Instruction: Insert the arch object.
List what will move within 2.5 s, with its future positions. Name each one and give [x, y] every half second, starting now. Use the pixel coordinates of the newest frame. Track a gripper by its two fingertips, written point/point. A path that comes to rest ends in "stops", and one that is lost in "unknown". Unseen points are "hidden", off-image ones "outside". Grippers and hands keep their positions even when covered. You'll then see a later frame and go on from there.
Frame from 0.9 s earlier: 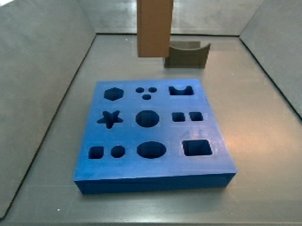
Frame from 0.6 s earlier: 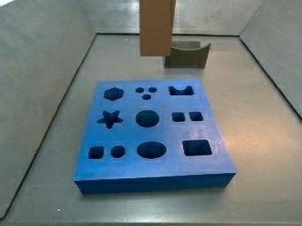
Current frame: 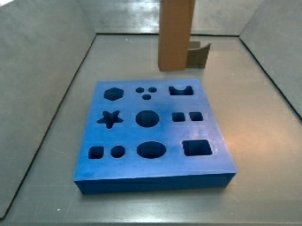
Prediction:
brown arch block: [176, 26] [188, 42] [192, 51] [190, 54] [187, 64] [184, 76]
robot gripper: outside [175, 32]/[210, 31] [178, 38]/[213, 37] [175, 41]/[210, 41] [172, 53]/[206, 53] [170, 67]/[203, 67]

